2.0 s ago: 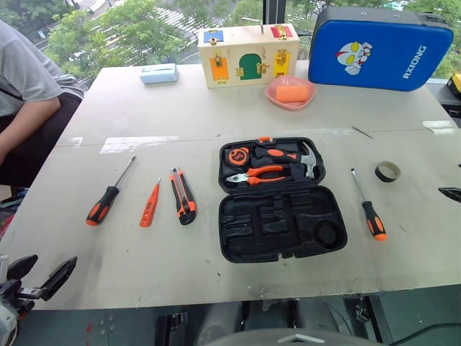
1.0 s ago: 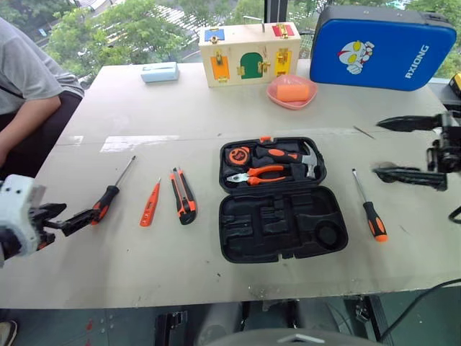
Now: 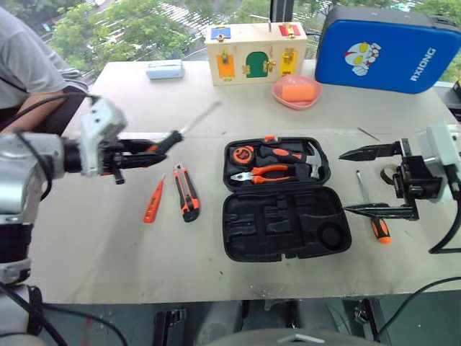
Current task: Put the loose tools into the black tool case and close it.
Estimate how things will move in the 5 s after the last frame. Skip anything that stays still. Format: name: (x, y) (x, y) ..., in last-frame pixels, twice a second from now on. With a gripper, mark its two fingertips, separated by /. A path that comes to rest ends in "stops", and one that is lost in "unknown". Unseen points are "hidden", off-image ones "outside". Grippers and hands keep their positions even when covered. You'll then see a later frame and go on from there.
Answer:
black and orange Phillips screwdriver: (175, 138) (261, 198) (267, 203) (269, 198) stops
black and orange flathead screwdriver: (371, 209) (371, 209) (371, 209) (371, 209) (371, 209) (371, 209) (373, 209) (376, 209) (376, 208) (304, 193) (288, 200)
left gripper: (156, 143)/(166, 156) (240, 195)/(243, 209) (248, 197)/(246, 211) (255, 178)/(260, 205) (264, 186)/(267, 203) (273, 196)/(272, 203) (262, 179)/(259, 195) (258, 175)/(253, 209) (253, 177)/(246, 215) (222, 195)/(218, 233) (216, 195)/(214, 235)
right gripper: (339, 157)/(342, 208) (347, 185)/(350, 235) (348, 180)/(346, 229) (349, 182)/(346, 231) (352, 183)/(348, 231) (355, 184)/(349, 231) (376, 192)/(359, 224) (393, 209)/(362, 222) (384, 216)/(371, 219) (311, 189)/(309, 201) (294, 193)/(296, 205)

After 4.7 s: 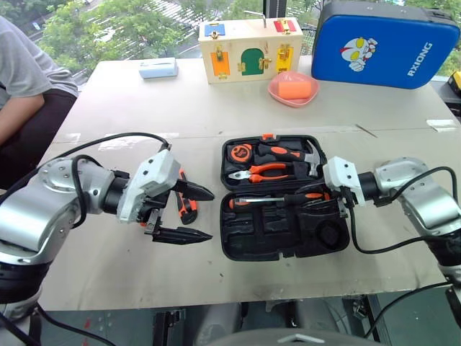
black and orange flathead screwdriver: (288, 198) (288, 202) (288, 205) (289, 208) stops
orange voltage tester pen: (151, 203) (151, 203) (151, 203) (151, 203) (151, 203) (151, 203) (151, 203) (154, 196) (161, 177) (237, 193) (262, 215)
left gripper: (215, 197)/(212, 237) (217, 194)/(215, 233) (219, 190)/(219, 229) (219, 189)/(219, 228) (171, 212)/(183, 239) (96, 240)/(128, 250) (109, 225)/(139, 226) (142, 201)/(161, 201) (155, 179)/(163, 185) (225, 191)/(225, 202) (252, 210)/(250, 221)
right gripper: (296, 191)/(300, 205) (292, 195)/(294, 205) (288, 198)/(289, 205) (283, 200)/(285, 207) (282, 177)/(289, 204) (284, 145)/(298, 198) (287, 152)/(297, 203) (294, 165)/(301, 216) (307, 181)/(317, 232) (318, 200)/(325, 253) (322, 200)/(323, 252)

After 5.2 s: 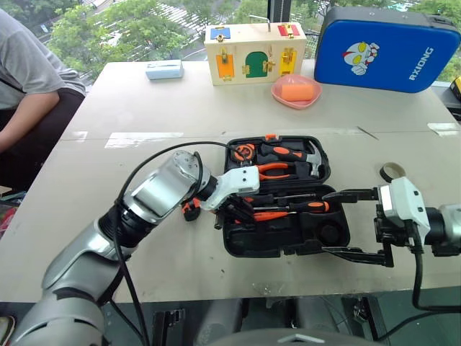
left gripper: (254, 212)/(253, 223) (250, 199)/(252, 218) (247, 185)/(251, 213) (253, 207)/(254, 215) (257, 215)/(257, 220) (252, 209)/(254, 218) (109, 257)/(142, 263) (142, 202)/(173, 203) (162, 194)/(185, 198) (183, 186)/(197, 194) (180, 186)/(195, 190)
right gripper: (321, 197)/(321, 249) (319, 195)/(318, 245) (317, 192)/(316, 241) (319, 194)/(317, 242) (321, 194)/(319, 242) (321, 192)/(318, 240) (305, 165)/(310, 213) (300, 172)/(307, 220) (301, 175)/(306, 223) (303, 178)/(305, 227) (304, 180)/(306, 230)

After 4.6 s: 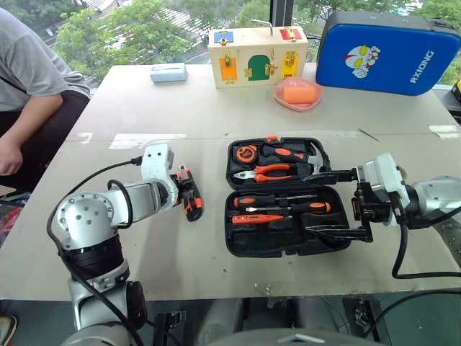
orange and black utility knife: (190, 195) (186, 194) (181, 194) (176, 187) (225, 214) (270, 233) (270, 241) stops
left gripper: (183, 186)/(197, 191) (179, 186)/(194, 190) (176, 186)/(191, 188) (171, 181)/(187, 181) (224, 205)/(229, 215) (272, 221)/(271, 241) (274, 230)/(277, 252) (274, 204)/(273, 235) (271, 236)/(269, 241) (271, 229)/(268, 239) (260, 176)/(259, 205)
right gripper: (303, 180)/(305, 228) (304, 181)/(306, 230) (304, 182)/(306, 231) (309, 188)/(313, 239) (319, 201)/(321, 253) (328, 210)/(328, 263) (329, 210)/(330, 263) (331, 211)/(331, 265) (332, 211)/(333, 263) (340, 208)/(338, 258) (373, 196)/(359, 236)

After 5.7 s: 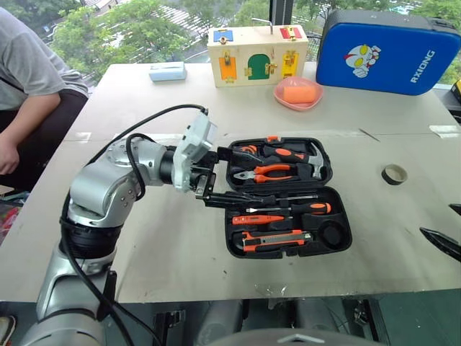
black and orange Phillips screwdriver: (269, 200) (269, 200) (269, 200) (269, 200) (269, 200) (269, 200) (269, 200) (269, 200) (270, 204) (272, 219) (272, 223)
black and orange flathead screwdriver: (290, 208) (290, 208) (290, 208) (290, 208) (290, 208) (290, 208) (290, 208) (290, 208) (293, 214) (296, 229) (297, 233)
orange voltage tester pen: (256, 219) (256, 219) (256, 219) (256, 219) (256, 219) (256, 219) (256, 219) (256, 219) (257, 222) (259, 240) (259, 244)
orange and black utility knife: (271, 241) (271, 241) (271, 241) (271, 241) (271, 241) (271, 241) (271, 241) (271, 241) (269, 245) (272, 264) (273, 269)
roll of black tape: (392, 173) (392, 173) (391, 173) (373, 191) (345, 222) (332, 230) (333, 235) (332, 234) (332, 243) (338, 260) (339, 264)
black tool case: (281, 198) (281, 198) (281, 198) (281, 198) (281, 198) (281, 198) (284, 199) (284, 199) (285, 204) (288, 220) (288, 223)
left gripper: (264, 163)/(264, 201) (262, 169)/(264, 209) (263, 169)/(266, 209) (264, 176)/(264, 218) (262, 193)/(257, 236) (261, 194)/(256, 236) (259, 189)/(257, 230) (220, 202)/(220, 213) (221, 209)/(221, 214) (223, 229)/(222, 234) (201, 204)/(213, 211)
right gripper: (449, 205)/(420, 228) (408, 178)/(390, 195) (387, 170)/(379, 179) (369, 193)/(364, 200) (342, 228)/(337, 239) (331, 233)/(326, 245) (326, 217)/(336, 263) (342, 194)/(344, 206) (346, 210)/(347, 217) (350, 226)/(354, 237) (356, 192)/(352, 215)

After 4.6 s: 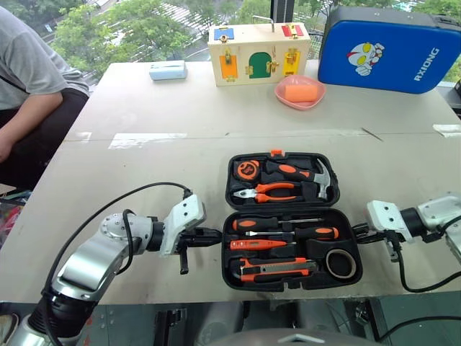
black and orange Phillips screwdriver: (272, 223) (272, 223) (271, 221) (269, 216) (265, 202) hidden hidden hidden hidden hidden hidden
black and orange flathead screwdriver: (297, 233) (297, 233) (295, 231) (293, 225) (288, 210) hidden hidden hidden hidden hidden hidden
orange voltage tester pen: (259, 244) (259, 244) (258, 242) (256, 236) (254, 221) (249, 218) hidden hidden hidden hidden hidden
orange and black utility knife: (273, 269) (273, 269) (272, 266) (271, 258) (267, 242) (263, 237) hidden hidden hidden hidden hidden
roll of black tape: (340, 264) (339, 264) (337, 261) (336, 252) (329, 234) (323, 225) hidden hidden hidden hidden hidden
black tool case: (288, 223) (287, 223) (286, 221) (285, 212) (279, 192) (277, 199) (281, 216) (284, 216) (284, 213) (284, 210) (285, 208)
left gripper: (223, 234)/(222, 239) (195, 196)/(211, 204) (220, 185)/(226, 190) (230, 177)/(231, 182) (223, 167)/(226, 172) (213, 183)/(215, 192) (186, 203)/(200, 238) (200, 177)/(200, 180) (229, 186)/(229, 189) (259, 195)/(258, 198) (285, 202)/(284, 205)
right gripper: (352, 229)/(355, 241) (357, 182)/(351, 208) (338, 181)/(333, 191) (328, 176)/(325, 181) (334, 170)/(332, 175) (351, 185)/(350, 190) (364, 211)/(370, 247) (346, 266)/(348, 274) (343, 247)/(345, 255) (341, 229)/(341, 235) (335, 218)/(335, 223)

